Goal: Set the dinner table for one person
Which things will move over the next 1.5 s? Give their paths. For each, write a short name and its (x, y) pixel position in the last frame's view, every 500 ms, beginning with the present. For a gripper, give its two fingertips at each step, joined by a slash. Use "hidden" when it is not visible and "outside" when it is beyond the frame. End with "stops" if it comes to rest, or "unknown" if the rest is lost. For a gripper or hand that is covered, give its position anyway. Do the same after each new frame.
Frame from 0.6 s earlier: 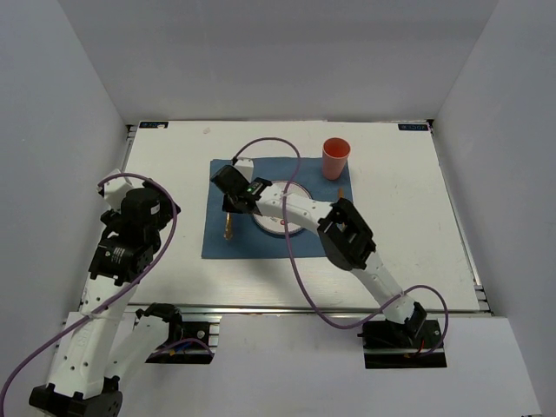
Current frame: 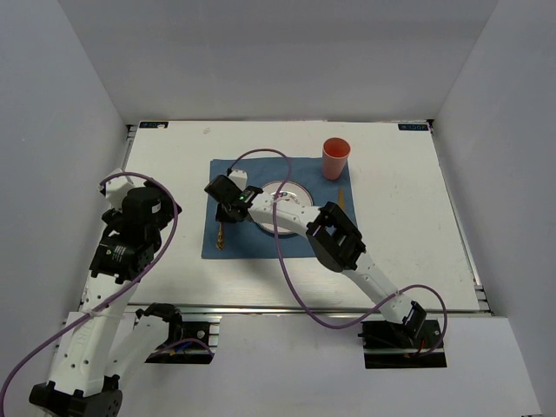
robot's left gripper: (140, 220)/(167, 200) (141, 219)/(168, 200) (147, 213)/(175, 196) (139, 206)/(171, 192)
robot's right gripper: (222, 218)/(222, 218) (206, 213)/(224, 215) (240, 187)/(268, 187) (356, 188)/(391, 188)

